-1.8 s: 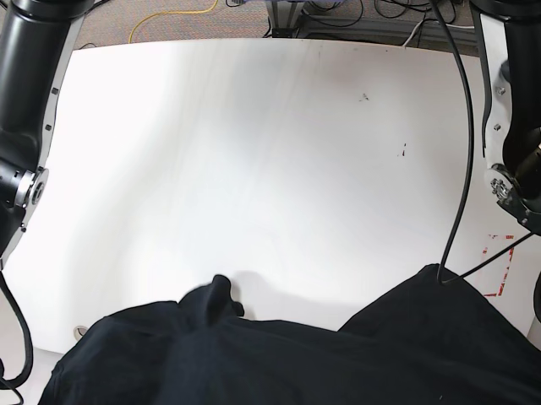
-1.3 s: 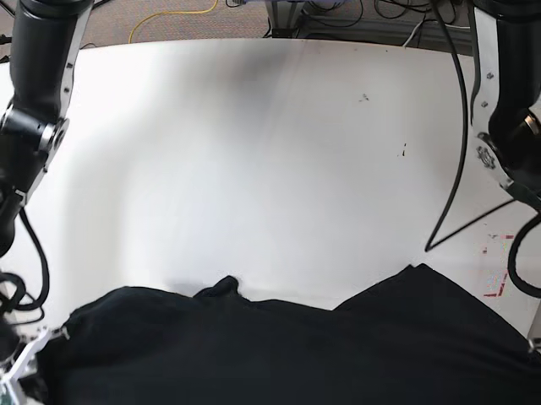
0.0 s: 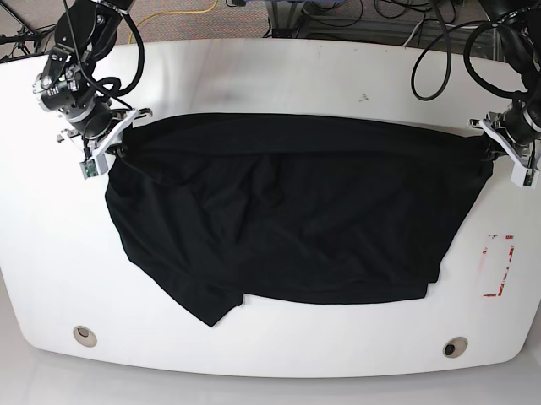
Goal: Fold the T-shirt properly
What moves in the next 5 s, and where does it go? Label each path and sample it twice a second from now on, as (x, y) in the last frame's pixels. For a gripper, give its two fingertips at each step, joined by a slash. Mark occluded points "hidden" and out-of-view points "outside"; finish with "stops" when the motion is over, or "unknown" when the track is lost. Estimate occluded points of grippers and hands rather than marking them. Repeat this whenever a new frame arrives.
black T-shirt: (292, 207) (296, 194) (298, 183) (302, 175) stops
robot's left gripper: (484, 168)/(483, 168) (494, 141)/(493, 141) (496, 126)/(494, 126) (498, 113)/(486, 112) (496, 116)/(458, 108) (506, 159)/(467, 152) (514, 164)/(475, 159) (515, 167)/(476, 163) (523, 205)/(484, 205) (519, 233)/(480, 242) (499, 228)/(463, 238)
robot's right gripper: (127, 161)/(126, 161) (129, 129)/(129, 129) (134, 114)/(133, 114) (158, 107)/(124, 111) (159, 137)/(118, 142) (146, 185)/(109, 185) (146, 198)/(113, 195) (150, 206)/(124, 201) (142, 203)/(141, 203) stops

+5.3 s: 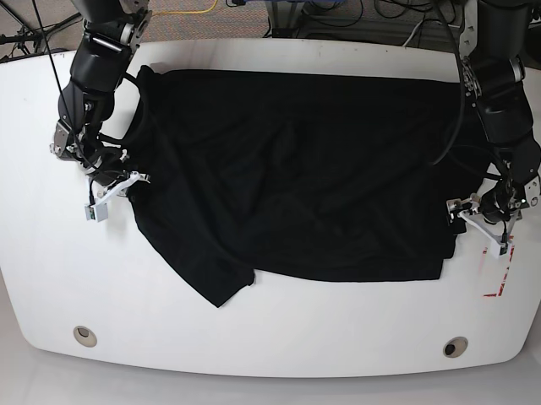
black T-shirt: (303, 175) (303, 175) (303, 175) (303, 174) (304, 167) (306, 159) (317, 191) (325, 240) (323, 310) (321, 357) (311, 340)
robot's left gripper: (487, 230)/(450, 237) (468, 239)/(431, 246) (453, 242)/(415, 248) (441, 242)/(426, 244) (435, 236)/(434, 236) (454, 239)/(452, 239) (468, 260)/(466, 259) (512, 300)/(510, 300) outside outside outside
robot's right gripper: (144, 202)/(143, 202) (144, 201)/(143, 201) (144, 201)/(143, 201) (144, 200)/(143, 199) (144, 196)/(143, 196) (137, 205)/(136, 205) (117, 228)/(115, 228) (91, 288)/(90, 288) (75, 377)/(74, 378) outside outside

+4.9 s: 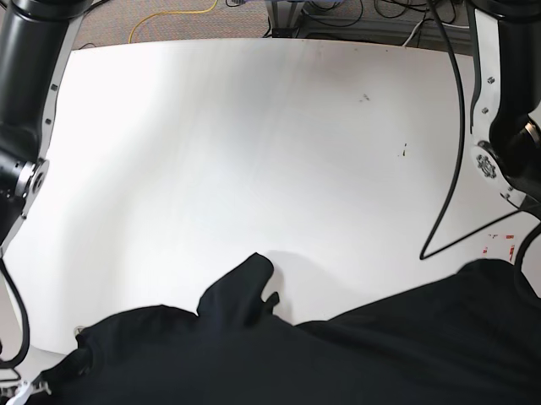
black T-shirt: (321, 350) (277, 296) (292, 230) (298, 207) (304, 184) (309, 166) (309, 164) (309, 162) stops
robot's left gripper: outside (534, 330)/(533, 330) (514, 258)/(513, 258) (498, 183)/(497, 183) (491, 127)/(490, 127) (497, 115)/(496, 115) (496, 114)/(495, 114) (494, 111)/(493, 111) (498, 106)/(486, 106) (505, 145)/(472, 134) (498, 166)/(467, 158)
robot's right gripper: outside (54, 338)/(52, 338) (79, 244)/(77, 245) (97, 175)/(96, 175) (116, 129)/(115, 129) (121, 112)/(120, 112) (121, 110)/(120, 110) (122, 109)/(121, 109) (126, 107)/(125, 107) (126, 109)/(125, 109) (128, 112)/(126, 112)

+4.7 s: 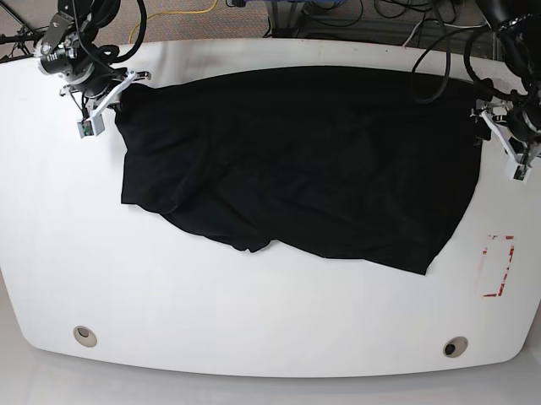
black T-shirt: (310, 159) (310, 159) (310, 159) (310, 159) (313, 158) (321, 162) (321, 169) (323, 172) (328, 169) (331, 166) (332, 164)
robot's left gripper: (505, 160)/(473, 151) (490, 163)/(460, 154) (468, 157)/(439, 145) (458, 142)/(450, 139) (457, 138)/(454, 137) (474, 142)/(472, 141) (482, 160)/(481, 159) (493, 165)/(492, 164) (506, 161)/(504, 160) (486, 148)/(484, 147) (522, 146)/(500, 141)
robot's right gripper: (127, 112)/(126, 112) (128, 114)/(126, 114) (133, 115)/(132, 115) (132, 119)/(131, 119) (133, 120)/(131, 120) (133, 120)/(132, 120) (133, 122)/(132, 122) (131, 126)/(130, 126) (133, 126)/(132, 126) (140, 130)/(139, 130) (144, 129)/(142, 130)

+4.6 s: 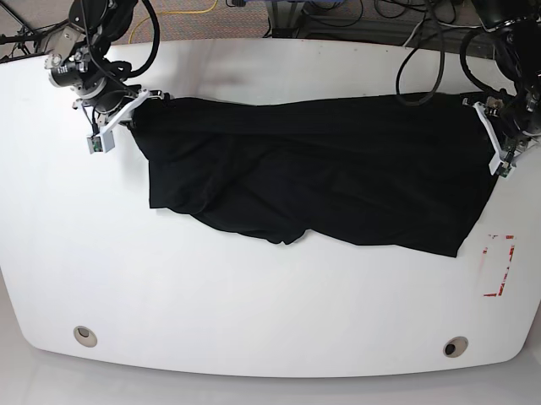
robot's left gripper: (490, 146)/(481, 142) (522, 148)/(500, 144) (499, 152)/(479, 149) (479, 147)/(460, 143) (487, 154)/(469, 150) (509, 153)/(489, 150) (492, 153)/(475, 152) (473, 156)/(456, 155) (464, 158)/(446, 156) (456, 162)/(438, 156) (457, 161)/(439, 154)

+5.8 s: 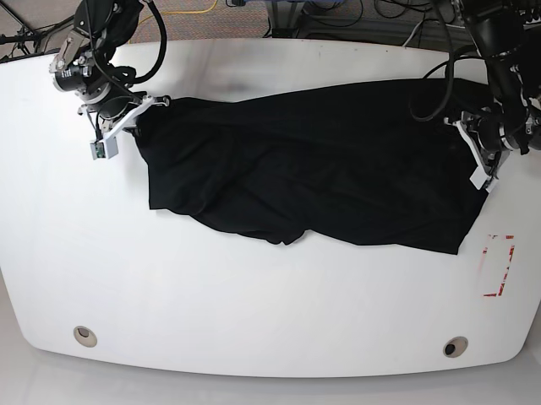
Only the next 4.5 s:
black T-shirt: (333, 160) (333, 163) (332, 168) (325, 185) (325, 207) (323, 249) (321, 291) (298, 331) (270, 356) (274, 325)
robot's left gripper: (449, 154)/(442, 152) (454, 158)/(453, 158) (480, 188)/(479, 187) (507, 226)/(506, 226) (517, 268)/(516, 268) (515, 323)/(514, 323) (539, 381)/(539, 381) outside outside outside
robot's right gripper: (147, 137)/(146, 137) (147, 138)/(146, 138) (137, 155)/(136, 155) (115, 187)/(114, 187) (91, 233)/(90, 234) (75, 300)/(74, 300) (69, 368)/(67, 368) outside outside outside

